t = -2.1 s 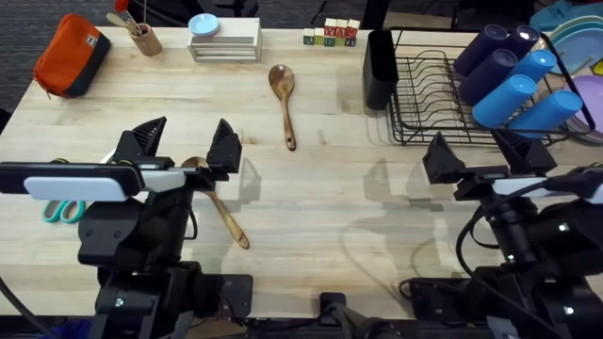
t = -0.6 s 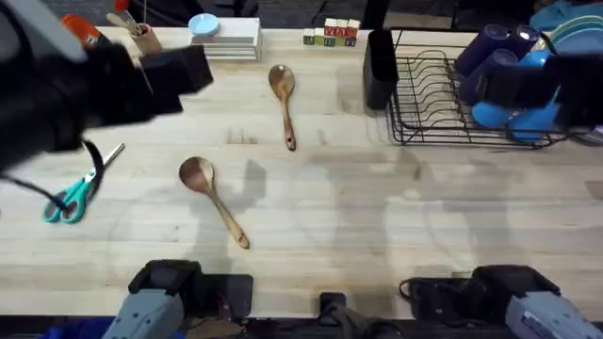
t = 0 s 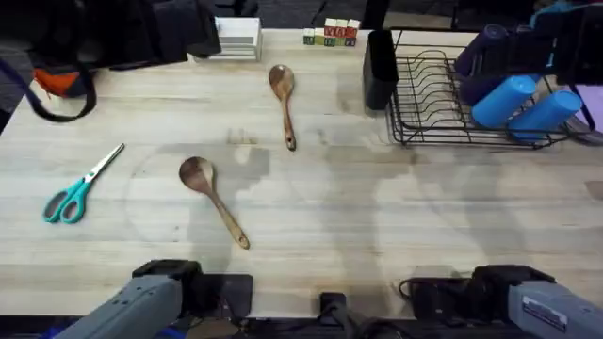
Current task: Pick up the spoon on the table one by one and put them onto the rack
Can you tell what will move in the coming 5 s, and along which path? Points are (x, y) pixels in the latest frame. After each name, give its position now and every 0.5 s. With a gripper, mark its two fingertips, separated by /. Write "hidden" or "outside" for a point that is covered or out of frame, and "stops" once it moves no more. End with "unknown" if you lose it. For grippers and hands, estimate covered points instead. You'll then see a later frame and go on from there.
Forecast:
wooden spoon: (284, 102) (284, 102) (284, 102) (284, 102) (284, 102) (284, 102) (284, 102) (284, 102) (284, 92) (286, 73) (309, 43)
robot's left gripper: (135, 60)/(200, 48) (119, 75)/(187, 65) (85, 96)/(154, 77) (81, 101)/(151, 81) (82, 101)/(151, 81) (86, 101)/(155, 81) stops
robot's right gripper: (480, 64)/(544, 65) (470, 37)/(528, 39) (372, 44)/(419, 34) (295, 66)/(343, 52) (279, 56)/(327, 50) (255, 77)/(299, 66) (249, 75)/(292, 66) (266, 98)/(302, 94) (280, 106)/(298, 104) (288, 104)/(288, 104) (296, 33)/(296, 33)

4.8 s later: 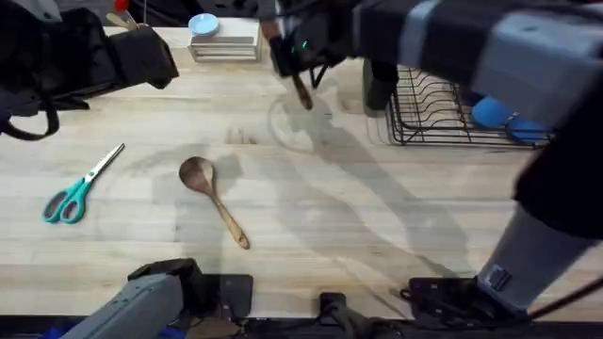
wooden spoon: (286, 61) (355, 8) (396, 5) (430, 16) (444, 23) (427, 21) (410, 20) (400, 19) hidden hidden hidden
robot's right gripper: (289, 59)/(289, 59) outside outside outside outside outside outside outside (383, 16)/(384, 16) (377, 33)/(377, 33) (371, 29)/(386, 27)

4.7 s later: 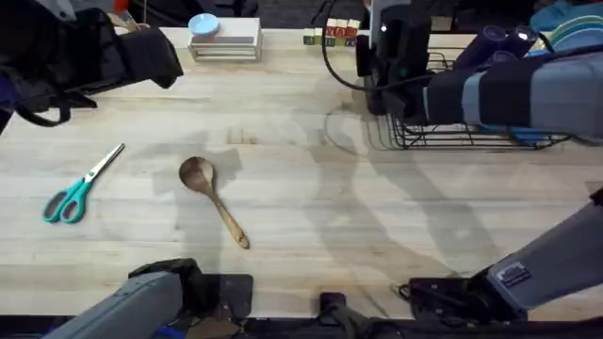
robot's left gripper: (95, 98)/(160, 80) (95, 98)/(160, 79) (95, 98)/(160, 79) (95, 99)/(160, 80) (114, 141)/(170, 105) (168, 177)/(214, 144) (189, 203)/(229, 171) (200, 209)/(233, 175) (200, 211)/(232, 179) (212, 204)/(234, 183) (224, 192)/(224, 192)
robot's right gripper: (375, 33)/(378, 32) (372, 29)/(390, 25) (409, 34)/(452, 22) (424, 49)/(491, 32) (424, 49)/(491, 32) (424, 49)/(491, 32) (424, 49)/(491, 32) (424, 49)/(491, 32) (423, 50)/(490, 33) (419, 54)/(484, 37) (419, 54)/(484, 37)

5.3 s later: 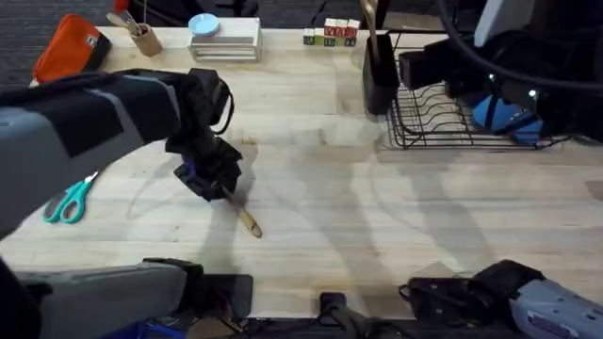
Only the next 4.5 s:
wooden spoon: (222, 187) (233, 110) (311, 33) (354, 9) (386, 20) (391, 21) (389, 25) (387, 28) (371, 41) (369, 38)
robot's left gripper: (224, 192)/(224, 191) (236, 116)/(236, 116) (307, 16)/(307, 16) outside outside (388, 29)/(388, 29) (381, 55)/(381, 55) (372, 56)/(389, 55) (336, 37)/(383, 34) (223, 21)/(284, 13)
robot's right gripper: (419, 51)/(484, 34) (420, 35)/(488, 20) (431, 25)/(503, 9) (435, 21)/(510, 6) (435, 21)/(510, 6) (435, 21)/(510, 6) (435, 21)/(510, 6) (435, 21)/(510, 6) (435, 21)/(510, 6) (433, 37)/(504, 23)

